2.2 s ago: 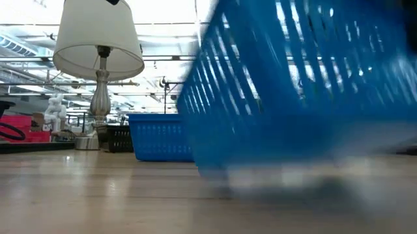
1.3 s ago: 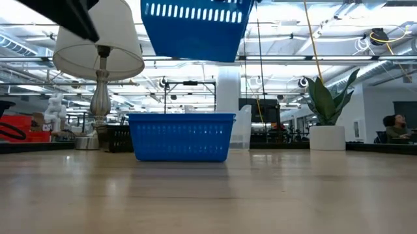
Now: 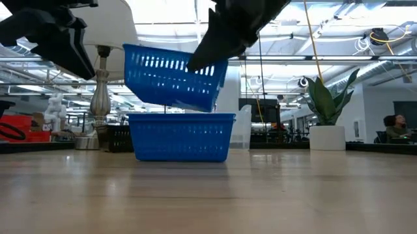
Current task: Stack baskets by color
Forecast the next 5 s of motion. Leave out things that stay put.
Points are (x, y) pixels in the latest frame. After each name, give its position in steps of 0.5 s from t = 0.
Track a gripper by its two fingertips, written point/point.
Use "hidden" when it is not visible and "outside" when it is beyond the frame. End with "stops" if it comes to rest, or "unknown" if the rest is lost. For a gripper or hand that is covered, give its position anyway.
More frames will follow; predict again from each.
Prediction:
blue plastic basket: (176, 77) (181, 84) (184, 94) (187, 101) (185, 99) (183, 97) (185, 103) (187, 115) (186, 122) (185, 129) (185, 131)
robot's left gripper: (94, 77)/(91, 79) (95, 76)/(92, 79) (99, 74)/(96, 76) (102, 72)/(98, 74) (102, 72)/(98, 74) (102, 72)/(98, 74) (102, 72)/(98, 74) (102, 72)/(98, 74) (63, 61)/(49, 56) outside outside
robot's right gripper: (188, 66)/(189, 66) (194, 75)/(195, 75) (200, 86)/(200, 86) (199, 85)/(201, 86) (199, 83)/(200, 83) (195, 77)/(195, 77) (197, 79)/(197, 79) (196, 79)/(197, 79) (211, 44)/(209, 49) outside outside

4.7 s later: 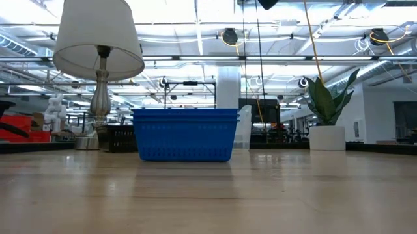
black plastic basket: (3, 110) (4, 116) (6, 121) (26, 83) (59, 38) (117, 15) (137, 34) (135, 57) (134, 79) (134, 102) (134, 113)
robot's left gripper: outside outside outside outside (5, 22)/(3, 21) outside (140, 28)/(141, 28) (140, 52)/(141, 52) (139, 86)/(139, 86) (138, 104)/(139, 104) (140, 111)/(140, 111)
robot's right gripper: outside outside outside outside outside outside/(242, 4) outside/(244, 6) (255, 3)/(248, 11) (261, 11)/(254, 18) stops

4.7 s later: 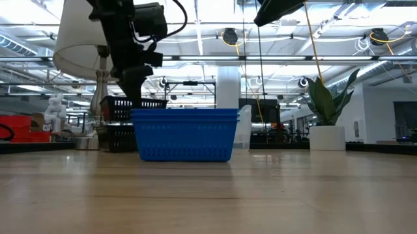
black plastic basket: (134, 110) (134, 114) (132, 119) (130, 126) (129, 134) stops
robot's left gripper: (139, 107)/(139, 107) (140, 111)/(140, 111) (136, 115)/(136, 115) (137, 114)/(140, 116) (141, 114)/(144, 115) (150, 85)/(152, 84) (156, 40)/(156, 35) (169, 18)/(168, 18) (164, 33)/(164, 33) (134, 26)/(134, 26) (123, 34)/(123, 34)
robot's right gripper: (262, 13)/(255, 20) (262, 12)/(255, 20) (262, 12)/(255, 20) (262, 12)/(255, 20) (262, 12)/(255, 20) outside/(251, 3) outside outside (340, 4)/(340, 4) (353, 18)/(353, 18) (350, 27)/(350, 27)

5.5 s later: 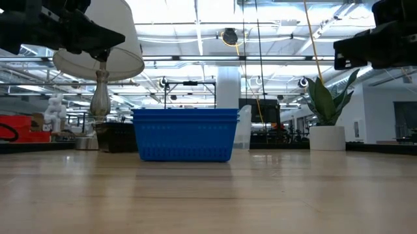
robot's left gripper: (124, 37)/(123, 37) (113, 37)/(113, 37) (109, 49)/(109, 49) (110, 60)/(109, 59) (110, 68)/(110, 68) (110, 68)/(110, 68) (109, 66)/(109, 66) (103, 60)/(103, 60) (96, 54)/(96, 54) stops
robot's right gripper: (336, 41)/(336, 41) (329, 50)/(329, 50) (328, 54)/(328, 54) (329, 52)/(329, 52) (327, 49)/(327, 49) (334, 42)/(334, 42) (334, 50)/(334, 50) stops

